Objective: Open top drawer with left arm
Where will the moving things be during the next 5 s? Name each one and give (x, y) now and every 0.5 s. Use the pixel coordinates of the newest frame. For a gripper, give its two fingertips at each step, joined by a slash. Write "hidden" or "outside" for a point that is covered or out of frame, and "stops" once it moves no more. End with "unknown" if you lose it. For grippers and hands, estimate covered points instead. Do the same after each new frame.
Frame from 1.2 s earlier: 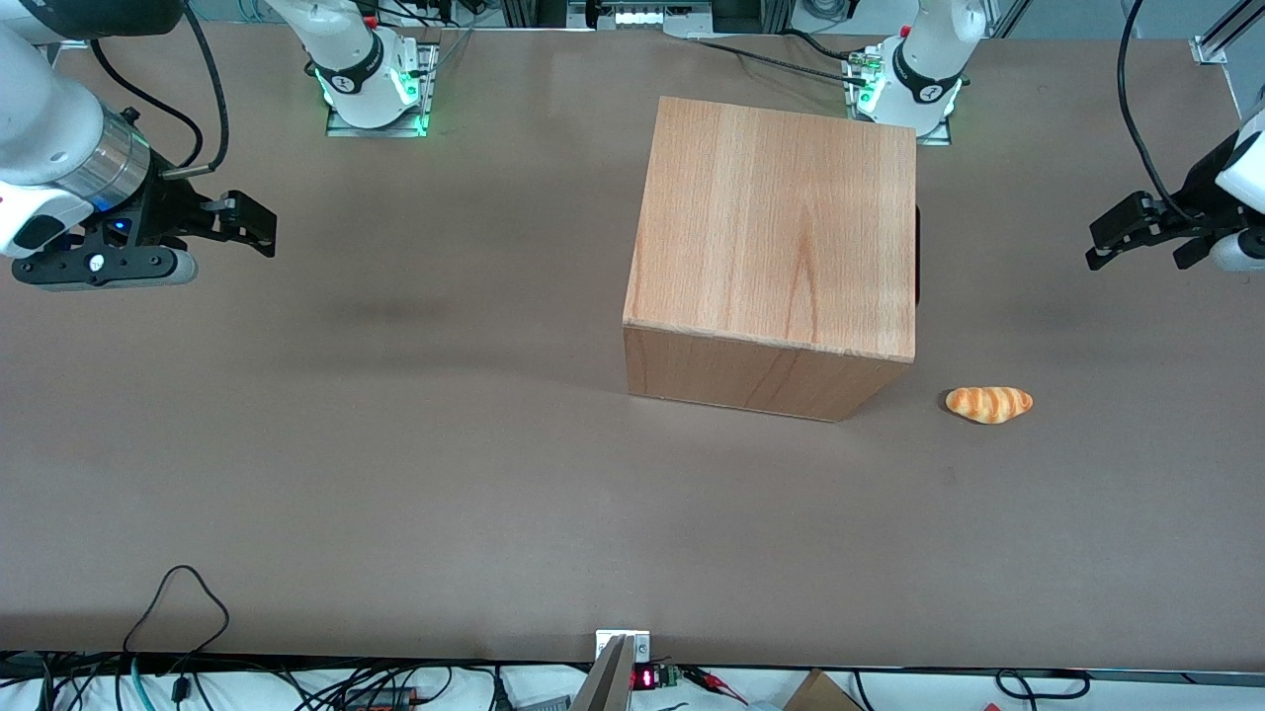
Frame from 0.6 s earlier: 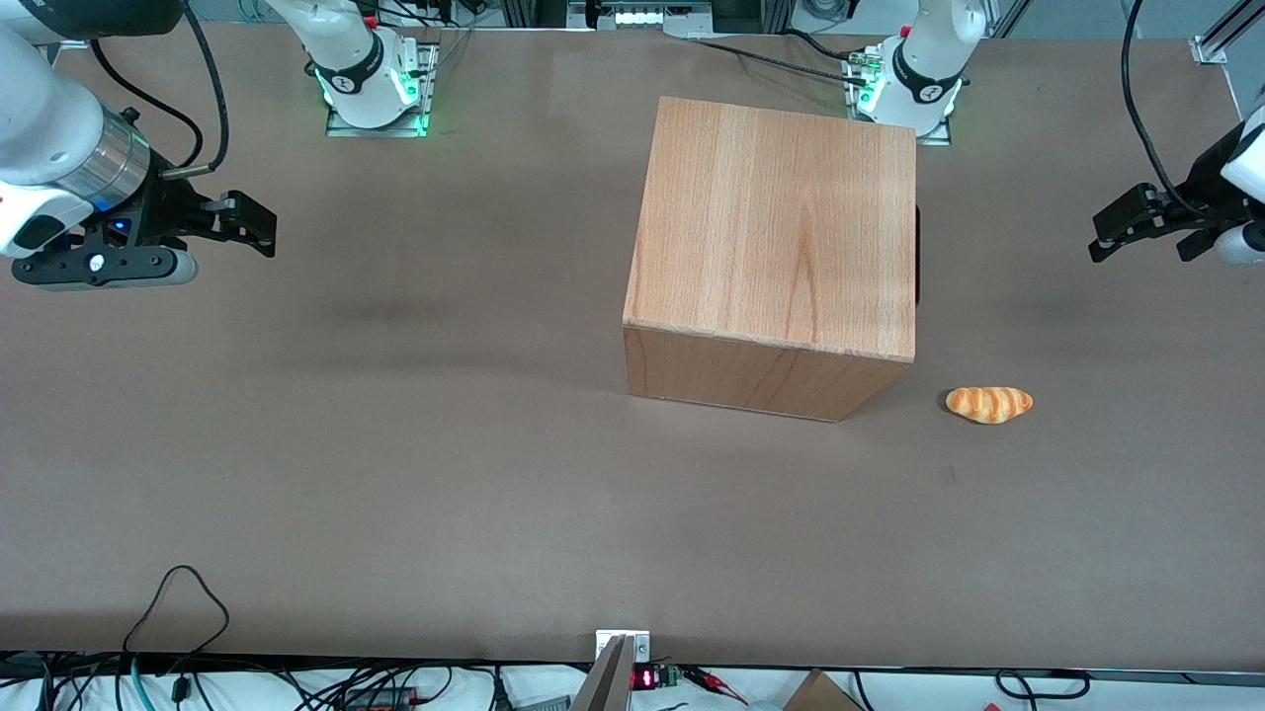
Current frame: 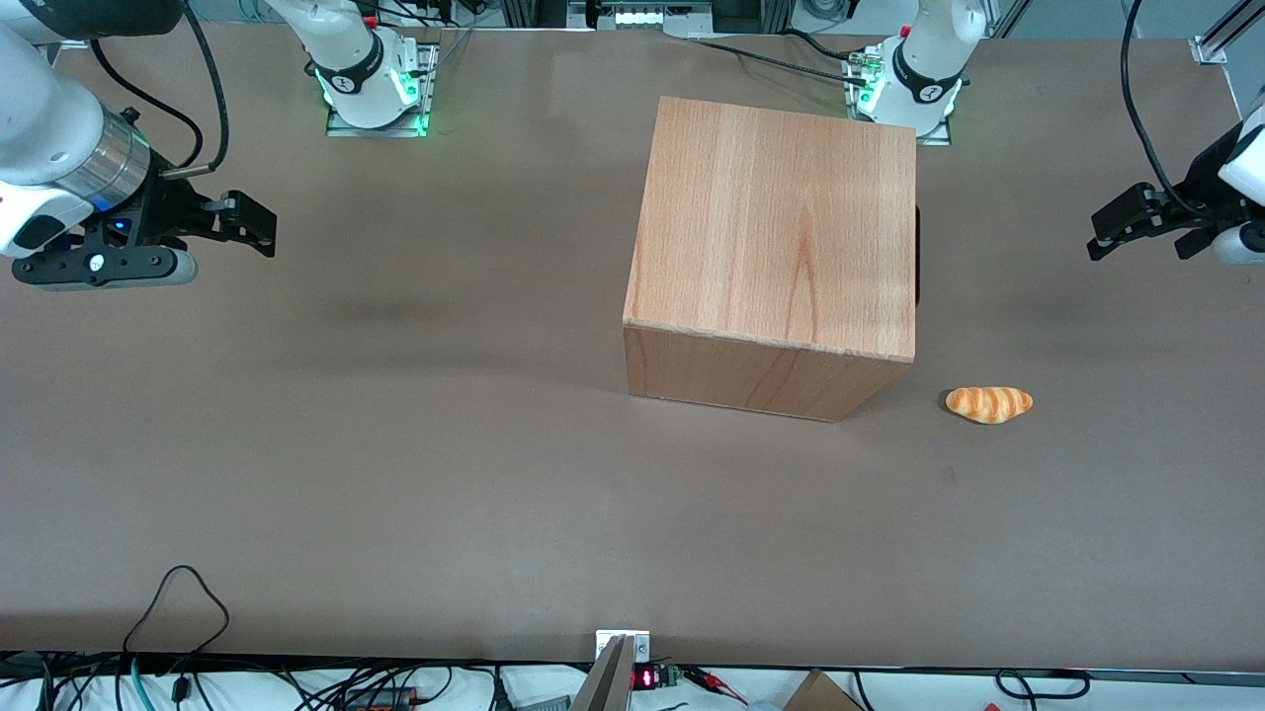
wooden top drawer with black handle: (803, 265) (803, 265) (803, 265) (803, 265) (803, 265) (803, 265) (803, 265) (803, 265) (816, 266) (847, 269) (889, 273)
right gripper: (1089, 253)/(1093, 221) (1054, 251)/(1061, 222) (994, 255)/(1002, 232) (947, 265)/(955, 244) (918, 271)/(926, 251) (912, 269)/(919, 250) (911, 269)/(916, 249) (911, 269)/(915, 251) (922, 272)/(925, 258) (952, 276)/(952, 263) (996, 280)/(996, 268)

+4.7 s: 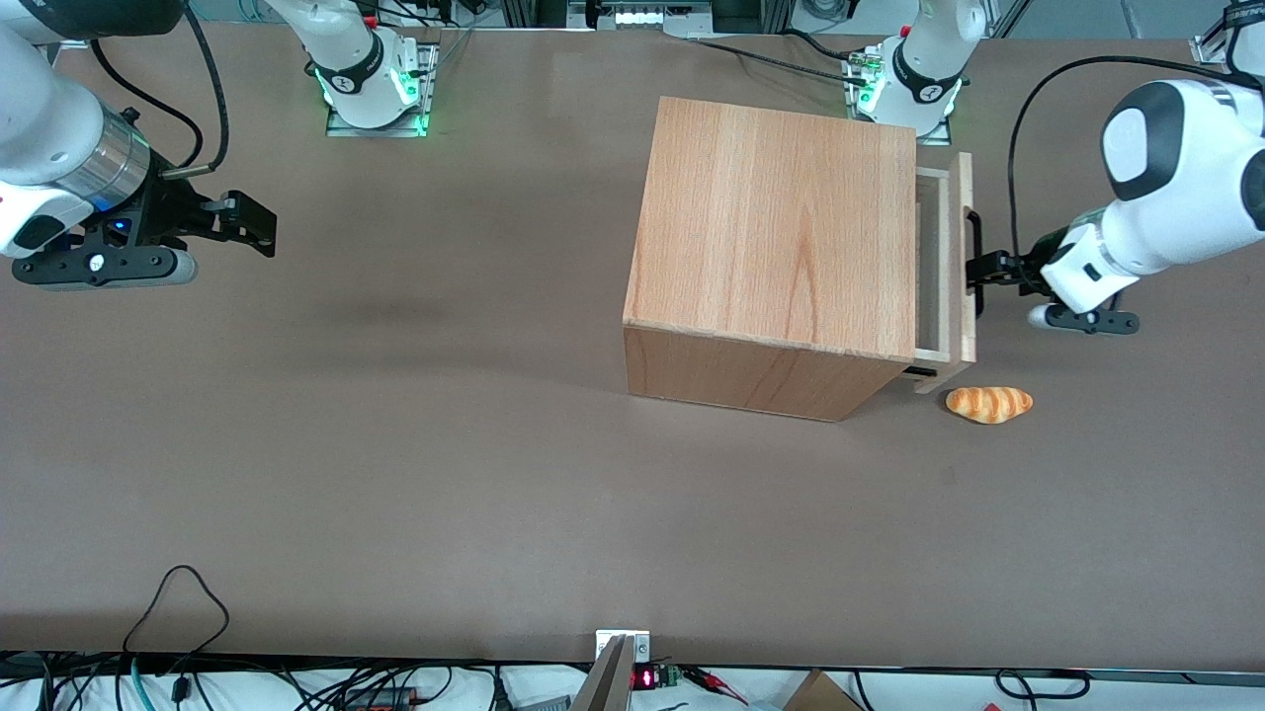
wooden top drawer with black handle: (862, 271) (909, 274) (953, 278) (980, 280) stops
right gripper: (967, 277)/(967, 265) (1016, 282)/(1016, 270) (1062, 288)/(1062, 276) (1095, 292)/(1095, 281) (1133, 289)/(1135, 279) (1153, 284)/(1155, 271) (1133, 273)/(1141, 244) (1117, 260)/(1126, 223) (1110, 246)/(1114, 209) stops

